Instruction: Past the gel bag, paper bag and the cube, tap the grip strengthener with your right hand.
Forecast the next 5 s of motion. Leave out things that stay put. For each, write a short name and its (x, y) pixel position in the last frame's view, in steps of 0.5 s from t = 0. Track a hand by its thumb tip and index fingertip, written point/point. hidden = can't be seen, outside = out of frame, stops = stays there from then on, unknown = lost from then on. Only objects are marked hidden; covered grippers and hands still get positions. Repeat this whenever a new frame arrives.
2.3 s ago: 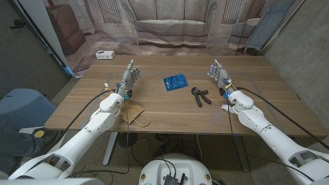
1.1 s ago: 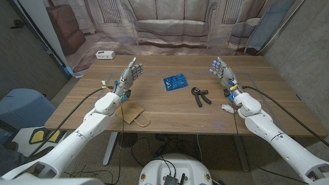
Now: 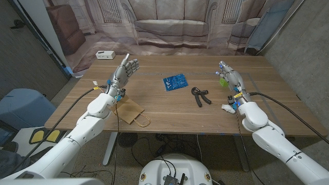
left robot hand: (129, 54)/(137, 60) (130, 53)/(138, 59) (131, 52)/(140, 58) (133, 53)/(142, 58) stops
right robot hand: (222, 61)/(220, 63) (222, 65)/(222, 65) (221, 69)/(224, 67) (218, 72)/(223, 69) (213, 75)/(221, 70) (208, 80)/(218, 72) (204, 83)/(215, 73) (200, 86)/(213, 75) (196, 88)/(210, 76) (194, 90)/(209, 77) (193, 91)/(208, 79)

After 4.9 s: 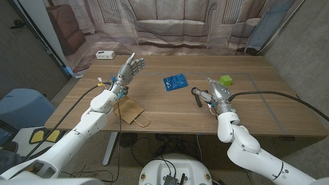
right robot hand: (193, 91)/(208, 79) (193, 92)/(208, 81) (193, 94)/(207, 82) (193, 95)/(207, 84) (193, 96)/(206, 85) (193, 98)/(206, 86) (193, 99)/(206, 88) (193, 100)/(206, 89) stops

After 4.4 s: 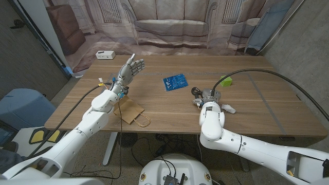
robot's right hand: (199, 97) (200, 98) (200, 99) (200, 100) (200, 100) (200, 102) (201, 105) (201, 107) (202, 108) (202, 109) (203, 103)

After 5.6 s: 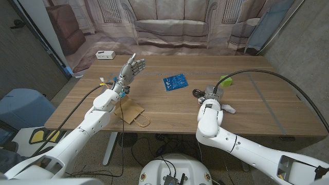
black grip strengthener: (203, 96) (203, 94) (203, 93) (204, 90) (205, 86) (205, 85) (205, 84) (206, 83) (206, 85) (206, 86) (207, 88)
right robot hand: (199, 101)/(208, 91) (199, 100)/(208, 89) (200, 99)/(208, 88) (201, 96)/(209, 85) (202, 92)/(210, 81) (202, 91)/(211, 80) (202, 89)/(211, 78) (203, 89)/(211, 78) (203, 90)/(212, 79) (203, 90)/(213, 80) (203, 92)/(212, 82)

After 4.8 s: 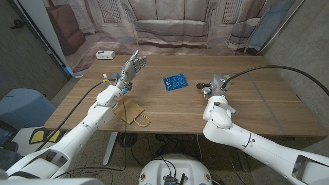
black grip strengthener: (207, 87) (206, 90) (205, 92) (204, 93) (203, 94) stops
right robot hand: (204, 91)/(213, 81) (203, 93)/(212, 84) (202, 95)/(211, 86) (200, 96)/(210, 87) (199, 97)/(209, 88) (198, 98)/(208, 89) stops

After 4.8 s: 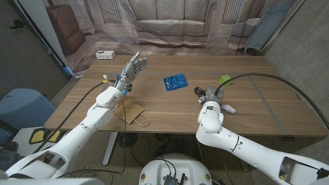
left robot hand: (139, 52)/(147, 58) (138, 52)/(146, 59) (138, 53)/(146, 59) (138, 54)/(146, 60) (138, 54)/(146, 60) (141, 54)/(148, 60) (146, 53)/(152, 59) (149, 52)/(154, 58) (144, 53)/(150, 58) (141, 53)/(147, 58) (141, 53)/(147, 59)
right robot hand: (199, 100)/(208, 90) (199, 101)/(208, 90) (199, 101)/(208, 89) (197, 97)/(208, 87) (195, 91)/(207, 83) (195, 82)/(207, 77) (198, 77)/(207, 73) (202, 71)/(205, 70) (206, 66)/(204, 68) (210, 62)/(204, 65) (214, 60)/(208, 64)

